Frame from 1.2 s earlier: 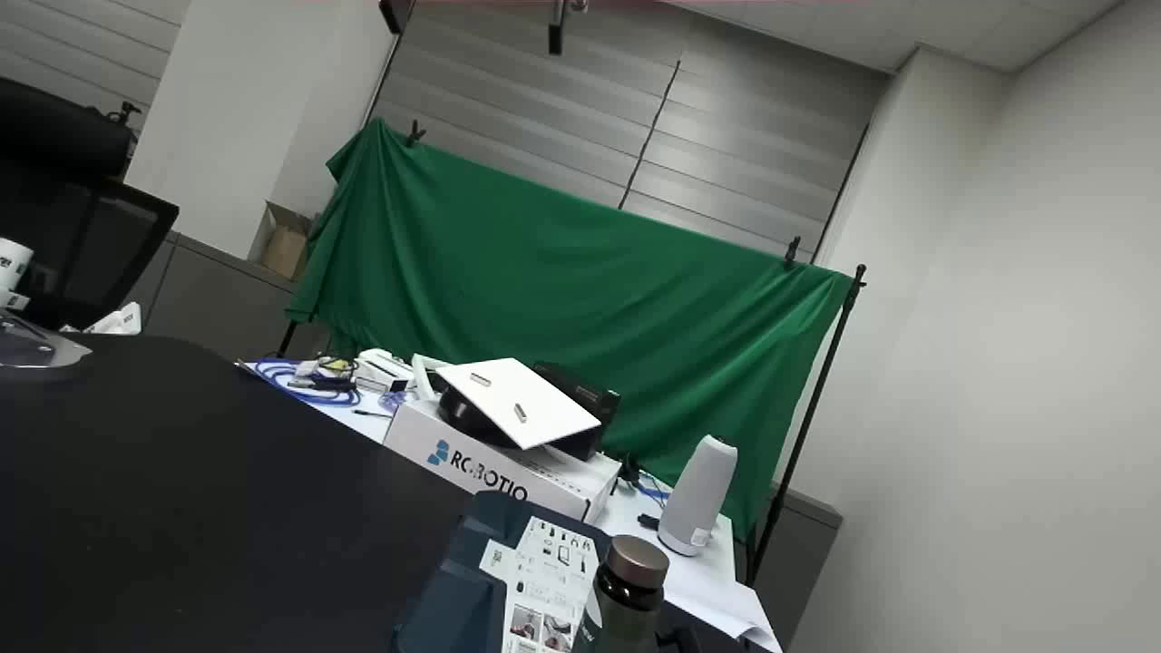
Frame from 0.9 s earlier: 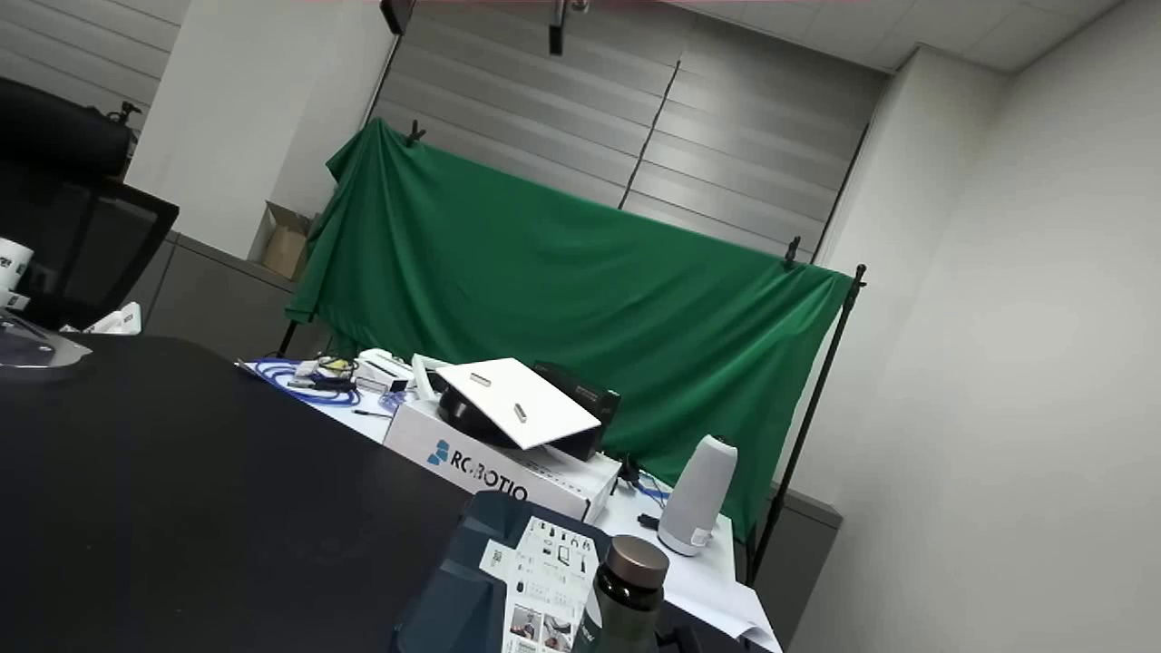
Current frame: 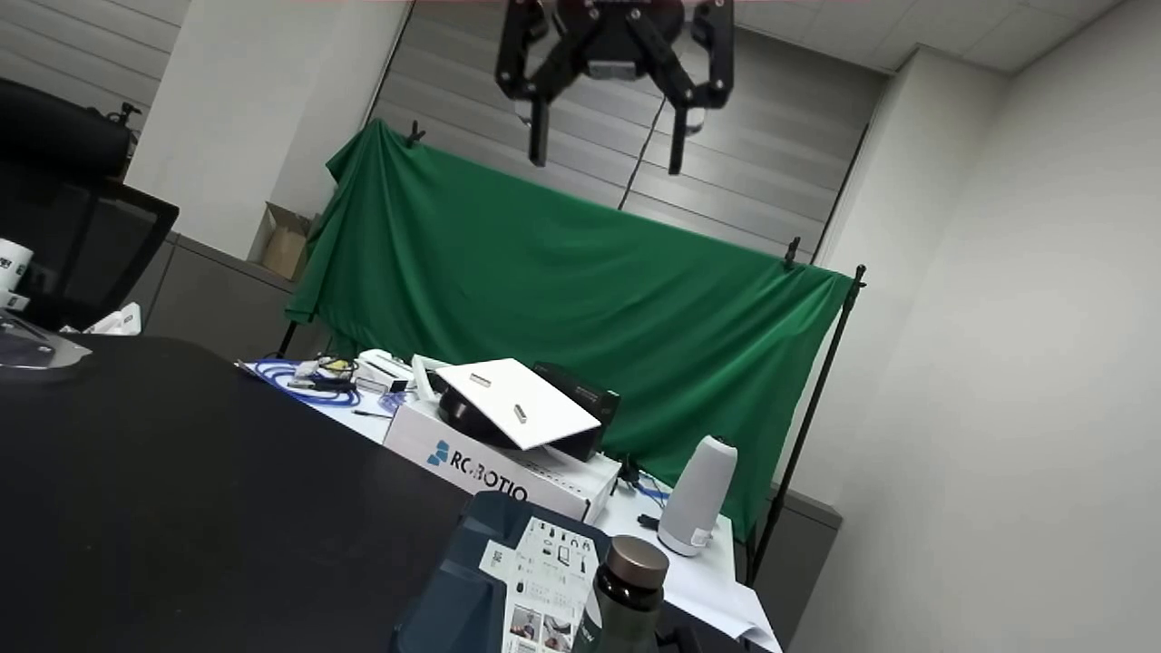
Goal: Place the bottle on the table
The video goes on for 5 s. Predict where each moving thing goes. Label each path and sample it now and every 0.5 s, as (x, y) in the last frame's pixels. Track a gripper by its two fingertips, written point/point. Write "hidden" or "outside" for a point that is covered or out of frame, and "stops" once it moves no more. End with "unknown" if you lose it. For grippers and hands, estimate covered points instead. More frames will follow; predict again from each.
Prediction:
gripper: (672, 168)/(546, 162) (795, 341)/(670, 316) (792, 389)/(693, 361) (710, 408)/(633, 382) (663, 458)/(588, 427) (659, 508)/(580, 471) (670, 551)/(587, 507) (683, 572)/(596, 524) (697, 581)/(609, 535) (683, 592)/(616, 556) (674, 588)/(619, 558)

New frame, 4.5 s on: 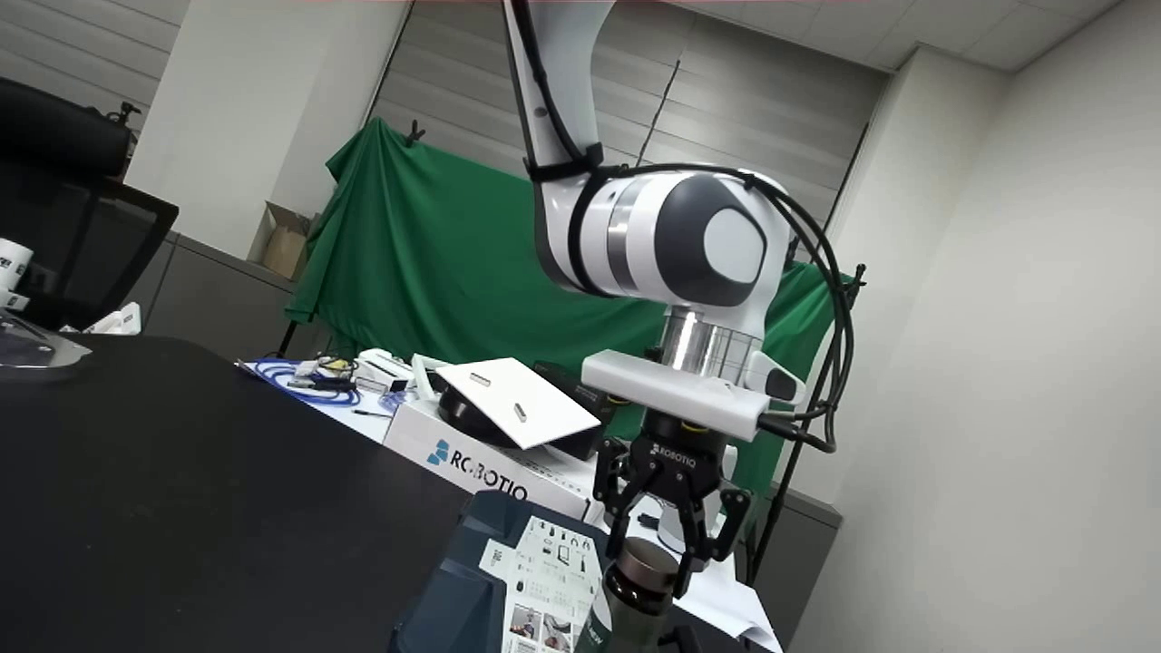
dark bottle with bronze cap: (631, 611) (633, 598) (636, 491) (520, 370) (377, 328) (247, 348) (188, 413) (177, 470) (171, 508) (162, 537) (151, 544)
gripper: (681, 593)/(617, 558) (674, 585)/(619, 556) (683, 468)/(630, 449) (560, 335)/(516, 327) (405, 280)/(359, 273) (285, 313)/(226, 303) (230, 379)/(158, 368) (235, 435)/(163, 426) (227, 484)/(152, 477) (229, 494)/(150, 486) (281, 463)/(170, 448)

